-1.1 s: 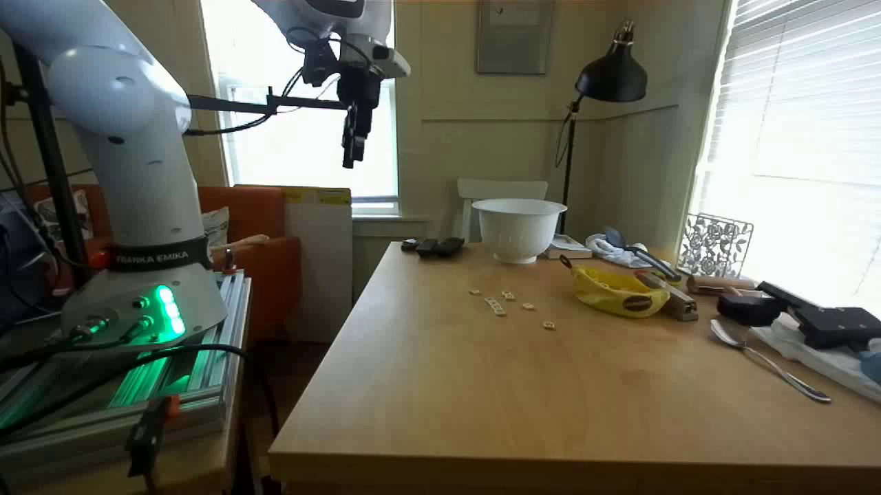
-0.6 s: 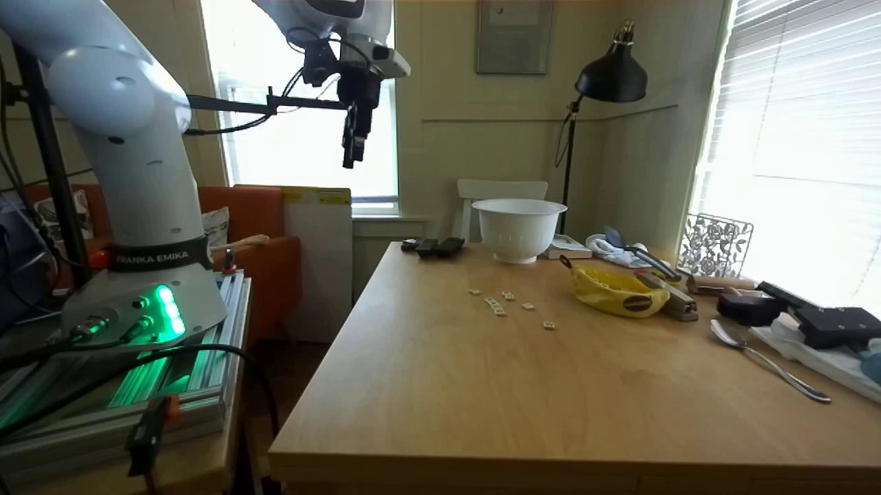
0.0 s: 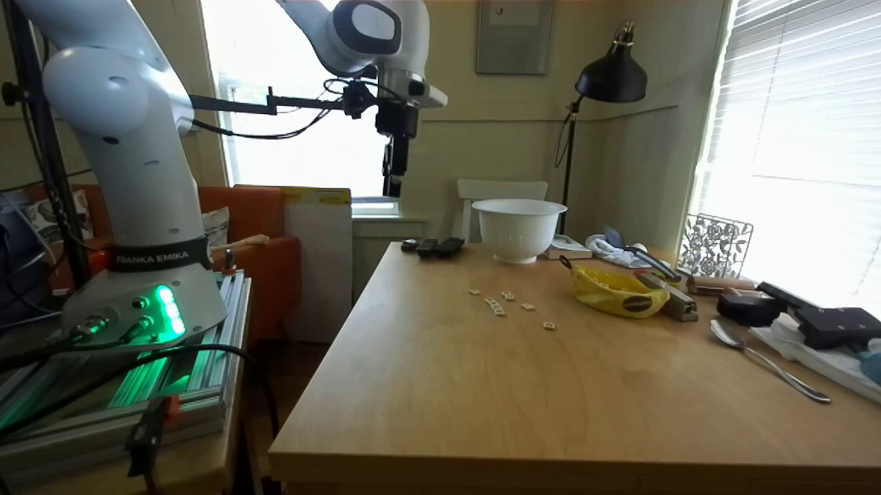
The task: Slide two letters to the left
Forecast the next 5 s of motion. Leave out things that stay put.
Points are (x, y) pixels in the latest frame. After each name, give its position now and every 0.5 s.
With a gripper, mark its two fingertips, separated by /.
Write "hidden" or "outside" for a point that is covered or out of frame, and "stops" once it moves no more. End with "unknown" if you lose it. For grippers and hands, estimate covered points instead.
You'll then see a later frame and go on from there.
gripper: (397, 197)/(391, 196) (437, 235)/(429, 228) (461, 262)/(451, 252) (471, 276)/(465, 270) (482, 282)/(481, 281) (488, 285)/(487, 285) (487, 289)/(487, 289) (487, 292)/(487, 291) (487, 298)/(487, 297) (487, 297)/(487, 297) (480, 292)/(480, 292)

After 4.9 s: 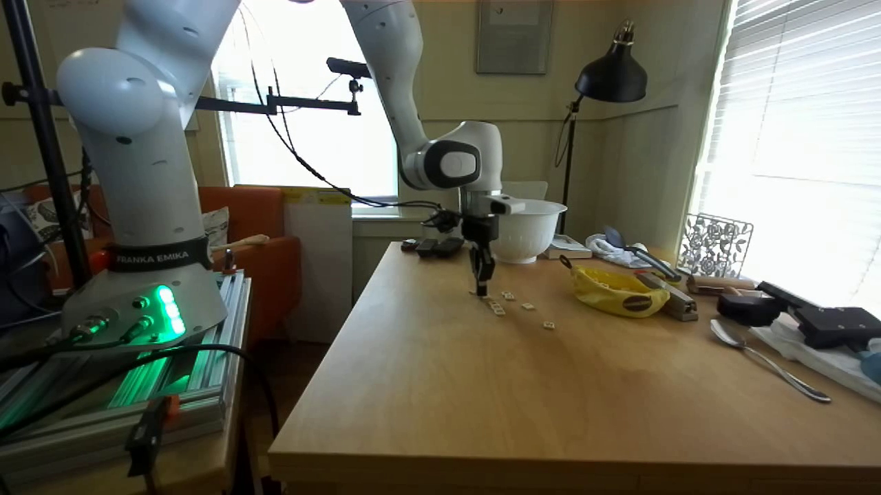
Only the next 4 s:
gripper: (483, 294)/(483, 294) (471, 288)/(471, 288) (466, 286)/(466, 286) (469, 285)/(469, 285) (480, 280)/(480, 279) (493, 283)/(491, 280) (500, 284)/(495, 274) (504, 279)/(496, 268) (503, 274)/(495, 263)

